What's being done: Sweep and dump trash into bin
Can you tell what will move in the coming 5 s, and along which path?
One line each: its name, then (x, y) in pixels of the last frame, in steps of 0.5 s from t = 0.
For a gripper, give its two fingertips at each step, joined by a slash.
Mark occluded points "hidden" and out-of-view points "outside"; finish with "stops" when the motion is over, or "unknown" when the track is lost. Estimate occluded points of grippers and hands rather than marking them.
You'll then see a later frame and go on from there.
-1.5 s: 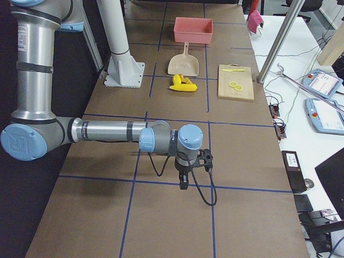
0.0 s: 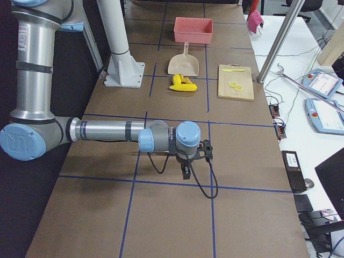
beige hand brush with black bristles: hidden hidden hidden (170, 150) (170, 148) (171, 146) (173, 143) (175, 140) stops
robot's left gripper: (199, 0)/(196, 5) (200, 0)/(197, 5) (200, 0)/(197, 5) (200, 0)/(197, 5) (200, 0)/(197, 4) outside/(199, 4) (208, 3)/(202, 7) (211, 15)/(202, 16) (202, 32)/(192, 31) (192, 45)/(181, 44) (189, 50)/(178, 49)
robot's right gripper: (183, 156)/(185, 174) (181, 136)/(183, 151) (168, 135)/(169, 149) (161, 141)/(161, 155) (160, 148)/(160, 154) (161, 144)/(161, 148) (166, 139)/(166, 143) stops

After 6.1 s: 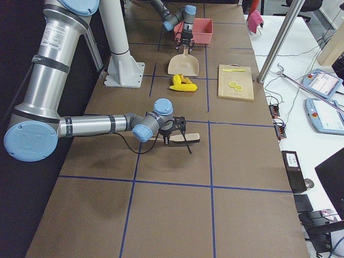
beige hand brush with black bristles: (176, 138) (176, 138) (176, 138) (176, 138) (176, 139) (176, 136) (177, 132) (178, 127) (176, 116) (175, 105) (173, 97)
robot's left gripper: (187, 56)/(177, 54) (185, 57)/(179, 56) (185, 56)/(182, 55) (190, 50)/(186, 50) (185, 51)/(182, 51) (184, 55)/(180, 54) stops
robot's right gripper: (167, 139)/(167, 143) (167, 139)/(167, 143) (167, 139)/(167, 143) (167, 139)/(167, 143) (166, 139)/(167, 143) (166, 139)/(167, 143) (167, 137)/(167, 141) (168, 127)/(168, 130) (169, 114)/(169, 117) (166, 100)/(166, 103) (165, 92)/(164, 95)

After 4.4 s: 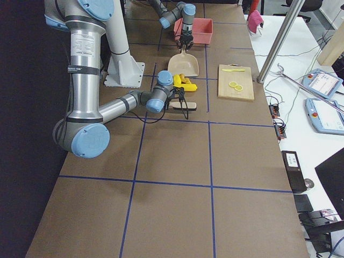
beige hand brush with black bristles: (175, 106) (174, 98) (172, 90) (172, 82) (172, 75) (172, 72) (172, 71) stops
yellow corn cob: (184, 88) (184, 85) (185, 83) (185, 79) (186, 74) (186, 71) stops
small yellow toy vegetable: (176, 80) (176, 79) (175, 77) (174, 74) (174, 68) (174, 66) stops
tan ginger root: (185, 80) (186, 78) (187, 77) (188, 74) (191, 66) (188, 65) stops
robot's right gripper: (167, 102)/(167, 105) (164, 93)/(164, 96) (164, 86)/(164, 89) (166, 81)/(166, 84) (166, 75)/(165, 78) (165, 71)/(165, 74) stops

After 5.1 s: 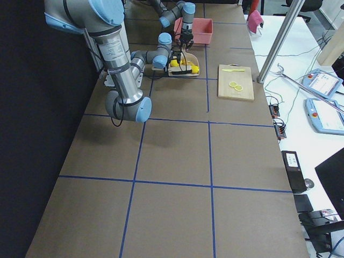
beige hand brush with black bristles: (173, 69) (173, 70) (173, 70) (173, 74) (174, 78) (175, 80) (176, 81) (178, 82) stops
beige dustpan: (184, 63) (184, 63) (184, 62) (185, 61) (187, 57) (192, 49) (199, 35) (206, 21) (209, 14) (211, 8) (211, 10)
yellow corn cob: (187, 69) (187, 70) (187, 70) (188, 68) (190, 64) (195, 54) (202, 39) (209, 24) (212, 16) (213, 10) (214, 12)
small yellow toy vegetable: (175, 63) (175, 64) (175, 64) (176, 63) (178, 60) (183, 50) (190, 35) (197, 21) (200, 14) (202, 9) (203, 11)
tan ginger root: (187, 63) (188, 63) (188, 63) (188, 63) (190, 59) (194, 50) (201, 35) (208, 21) hidden hidden (213, 9)
robot's left gripper: (184, 55)/(180, 54) (184, 55)/(180, 54) (184, 55)/(180, 54) (184, 55)/(181, 54) (185, 53)/(181, 53) (189, 45)/(185, 45) (197, 31)/(193, 31) (201, 19)/(197, 19) (204, 10)/(201, 9) (205, 5)/(201, 5) (207, 8)/(203, 8)
robot's right gripper: (166, 71)/(166, 73) (166, 72)/(166, 74) (165, 71)/(165, 74) (165, 75)/(165, 77) (166, 79)/(166, 81) (166, 82)/(167, 84) (169, 83)/(169, 86) stops

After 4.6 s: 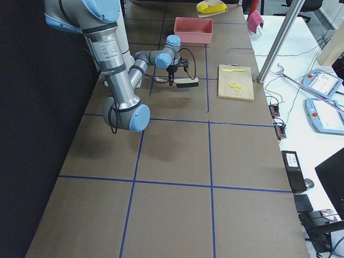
yellow corn cob: (213, 9) (214, 13) (213, 15) (205, 24) (196, 32) hidden hidden hidden hidden hidden hidden
small yellow toy vegetable: (202, 8) (203, 11) (203, 13) (202, 14) (201, 14) (200, 14) (200, 13) (199, 13) (199, 13) (201, 20) (202, 27)
robot's left gripper: (205, 5)/(202, 5) (207, 8)/(203, 8) (207, 8)/(203, 9) (208, 7)/(204, 8) (209, 7)/(205, 7) (206, 8)/(203, 8) (206, 7)/(203, 7) (207, 1)/(203, 1) outside outside outside

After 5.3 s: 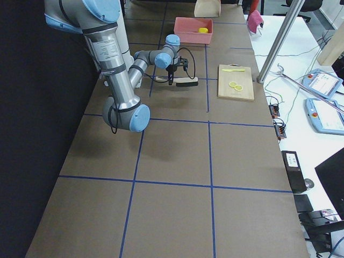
beige hand brush with black bristles: (178, 81) (178, 81) (178, 81) (178, 81) (178, 80) (178, 80) (178, 80) (178, 80) (178, 80) (180, 83) (185, 90)
beige dustpan: (207, 5) (208, 7) (209, 9) (207, 19) (202, 32) (195, 43) (189, 54) (182, 64) stops
robot's left gripper: outside outside outside (208, 3)/(204, 4) (201, 23)/(197, 23) (188, 43)/(184, 43) (182, 55)/(178, 54) (182, 58)/(178, 58) (190, 53)/(179, 53) (198, 33)/(187, 35) (208, 11)/(199, 15)

